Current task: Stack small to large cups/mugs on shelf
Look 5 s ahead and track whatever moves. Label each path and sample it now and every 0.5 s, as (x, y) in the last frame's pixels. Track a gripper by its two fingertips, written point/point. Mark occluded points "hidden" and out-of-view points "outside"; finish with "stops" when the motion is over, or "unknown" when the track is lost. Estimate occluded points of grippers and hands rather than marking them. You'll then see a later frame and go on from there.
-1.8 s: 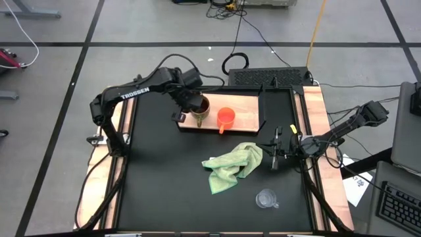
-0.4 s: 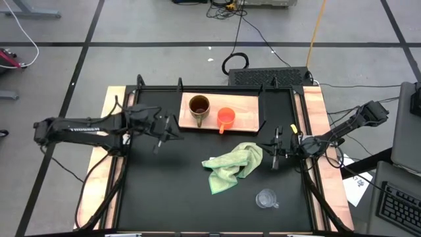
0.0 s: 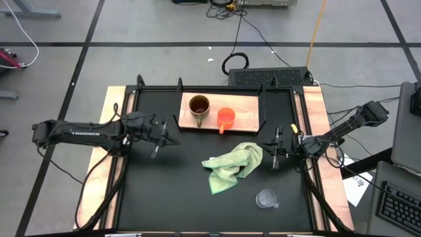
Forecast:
left gripper: (180, 144)/(180, 142) (174, 140)/(174, 139) (168, 142)/(168, 141) (168, 145)/(168, 144) stops
right gripper: (256, 145)/(256, 144) (256, 144)/(256, 143) (256, 149)/(256, 148) (256, 150)/(256, 149) (256, 159)/(256, 158) (257, 168)/(255, 166) (258, 179)/(254, 175) (258, 190)/(252, 184) (260, 199)/(251, 191) (263, 201)/(255, 191) (265, 202)/(258, 192)

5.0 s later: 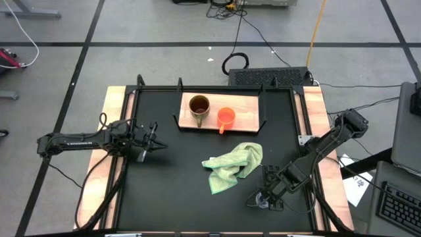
small clear plastic cup: (266, 199) (266, 199) (266, 199) (260, 195) (255, 192) (247, 180) (236, 157) (235, 130) (244, 110) (247, 106) (248, 107)
right gripper: (265, 202)/(258, 192) (264, 201)/(259, 192) (262, 198)/(260, 194) (256, 193)/(254, 189) (250, 188)/(248, 184) (244, 175)/(242, 172) (237, 152)/(235, 148) (238, 125)/(237, 122) (247, 106)/(246, 103) (249, 103)/(248, 100) (250, 104)/(249, 101)

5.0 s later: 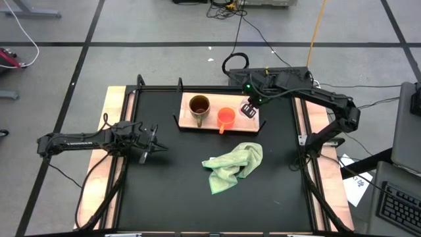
small clear plastic cup: (248, 107) (249, 107) (248, 111) (247, 113) (247, 115) (246, 118) stops
right gripper: (250, 104)/(249, 101) (250, 104)/(250, 101) (250, 108)/(250, 105) (250, 111)/(250, 107) (249, 113)/(250, 109) (249, 116)/(249, 113) stops

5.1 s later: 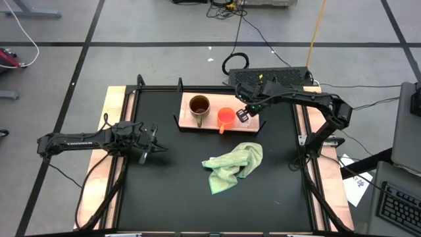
left gripper: (168, 151)/(168, 149) (168, 151)/(168, 149) (168, 151)/(168, 149) (168, 150)/(168, 149) (168, 147)/(168, 145) (168, 141)/(168, 140) (168, 144)/(168, 143) stops
right gripper: (247, 117)/(247, 113) (245, 118)/(249, 112) (245, 117)/(251, 110) (252, 112)/(255, 105) (262, 112)/(262, 105) (269, 124)/(269, 122) (266, 137)/(266, 136) (263, 144)/(263, 143) stops

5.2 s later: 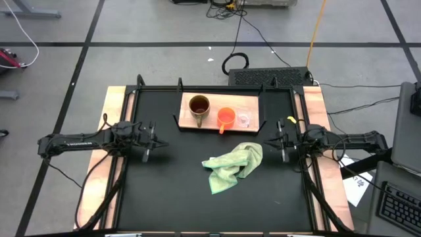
right gripper: (263, 142)/(263, 141) (263, 142)/(263, 140) (263, 142)/(263, 140) (263, 142)/(263, 140) (263, 142)/(263, 140) (259, 143)/(259, 142) (252, 138)/(252, 137) (248, 130)/(249, 129) (249, 127)/(250, 126) (251, 127)/(252, 126) (253, 127)/(254, 125)

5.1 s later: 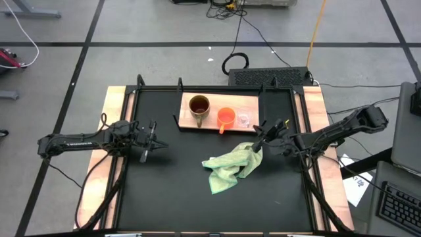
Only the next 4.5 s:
right gripper: (253, 126)/(254, 125) (253, 125)/(253, 124) (251, 125)/(251, 124) (248, 126)/(248, 124) (247, 125)/(247, 124) (249, 128)/(249, 127) (253, 133)/(253, 132) (260, 136)/(260, 134) (264, 136)/(264, 134) (263, 139)/(263, 138)

